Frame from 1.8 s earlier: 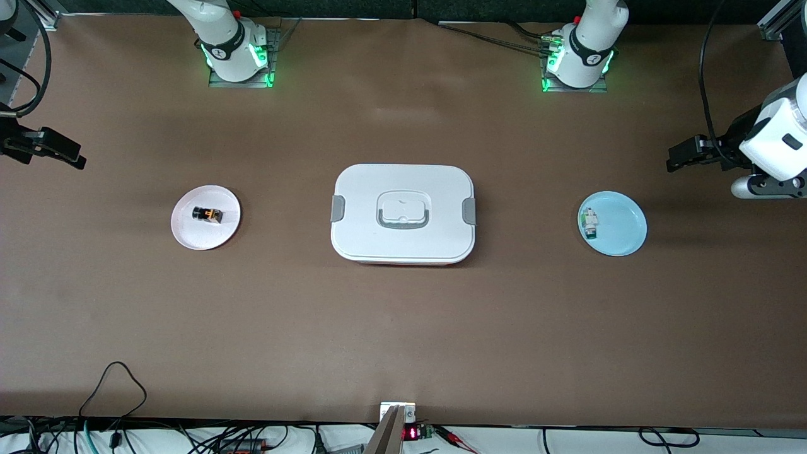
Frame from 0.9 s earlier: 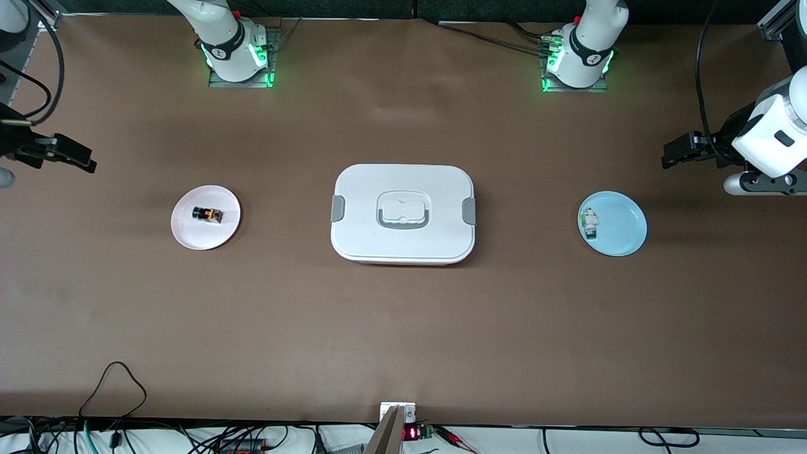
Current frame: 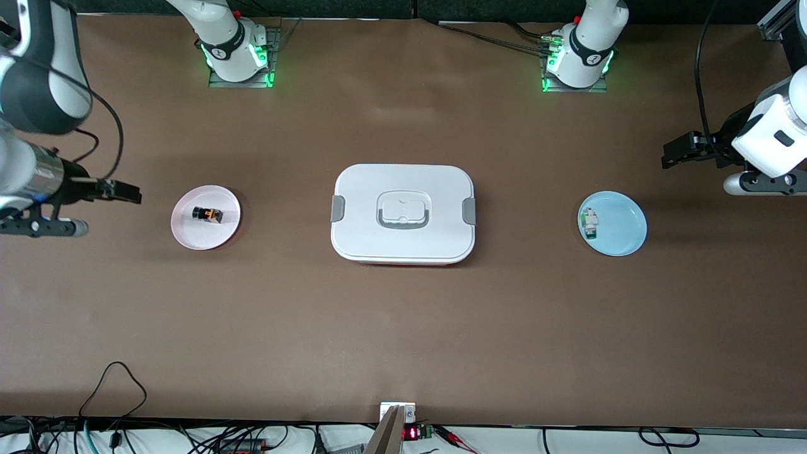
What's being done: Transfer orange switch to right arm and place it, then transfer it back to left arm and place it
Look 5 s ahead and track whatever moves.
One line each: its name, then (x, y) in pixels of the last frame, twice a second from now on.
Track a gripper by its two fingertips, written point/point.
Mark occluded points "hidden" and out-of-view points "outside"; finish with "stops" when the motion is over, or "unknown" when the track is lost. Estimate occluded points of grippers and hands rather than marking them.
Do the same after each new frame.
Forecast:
robot's right gripper: (94, 197)/(137, 199) (128, 208)/(166, 211) (162, 208)/(196, 213) (179, 213)/(212, 216) (184, 213)/(216, 216) (186, 214)/(217, 217) (187, 214)/(219, 216) (190, 211)/(222, 214) (196, 212)/(221, 214) (195, 214)/(220, 215) (199, 229)/(226, 226)

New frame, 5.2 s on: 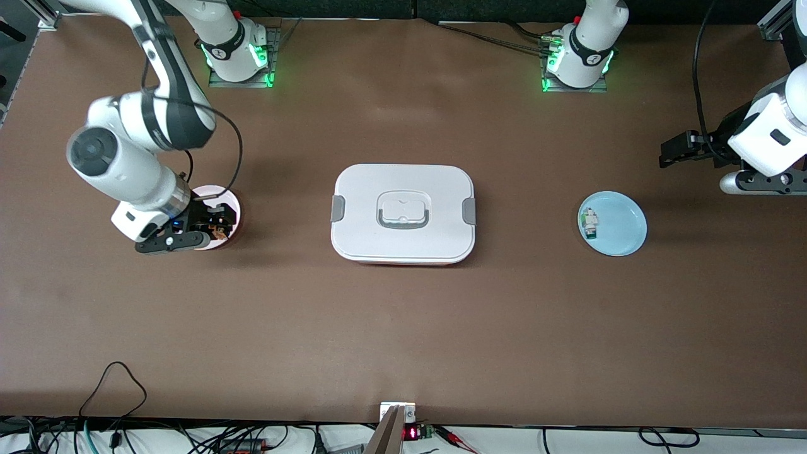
orange and black switch: (213, 230) (216, 226) (262, 209) (281, 214) (291, 219) (312, 203) (370, 181) (416, 176) (427, 179) stops
robot's left gripper: (662, 163)/(712, 163) (661, 163)/(712, 163) (658, 157)/(708, 158) (602, 123)/(640, 130) (549, 113)/(567, 121) (530, 139)/(541, 143) (479, 170)/(488, 169) (432, 179)/(439, 180) (424, 163)/(433, 167) (422, 160)/(428, 163) (422, 161)/(426, 163)
robot's right gripper: (199, 232)/(228, 228) (196, 231)/(231, 222) (247, 219)/(279, 198) (273, 235)/(292, 201) (291, 242)/(300, 205) (321, 221)/(323, 182) (380, 201)/(380, 161) (423, 196)/(426, 155) (433, 199)/(438, 159) stops

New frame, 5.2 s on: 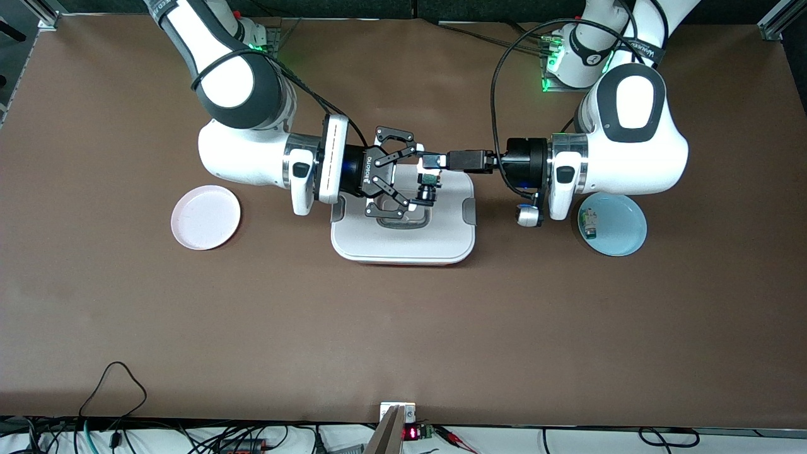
orange and black switch: (430, 178) (430, 177) (451, 175) (498, 172) (561, 175) (600, 191) (616, 209) (623, 223) (615, 222) stops
robot's left gripper: (422, 162)/(426, 163) (422, 161)/(426, 162) (437, 163)/(442, 165) (495, 151)/(501, 160) (574, 164)/(578, 177) (620, 181)/(622, 195) (631, 205)/(632, 217) (634, 218)/(635, 230) (625, 217)/(626, 228) (625, 210)/(627, 234) (644, 205)/(654, 239)
robot's right gripper: (433, 202)/(438, 158) (430, 205)/(437, 152) (408, 223)/(418, 170) (318, 259)/(330, 210) (269, 267)/(285, 226) (243, 240)/(269, 219) (187, 208)/(223, 204) (94, 184)/(145, 189) (49, 183)/(96, 194) (28, 179)/(75, 187) (35, 175)/(84, 180)

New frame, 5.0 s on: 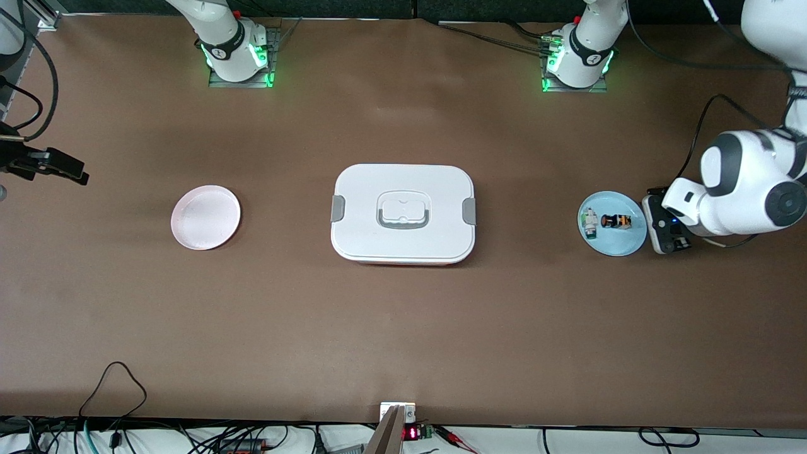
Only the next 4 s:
robot's left gripper: (643, 205)/(652, 239) (645, 190)/(674, 221) (668, 162)/(716, 179) (678, 156)/(729, 166) (655, 140)/(707, 146) (672, 146)/(723, 151) (676, 148)/(727, 153) (685, 149)/(736, 154) (690, 150)/(741, 154)
robot's right gripper: (36, 175)/(85, 180) (44, 165)/(91, 170) (35, 158)/(83, 164) (41, 163)/(90, 168) (39, 161)/(88, 165) (42, 158)/(91, 162) (44, 157)/(93, 161) stops

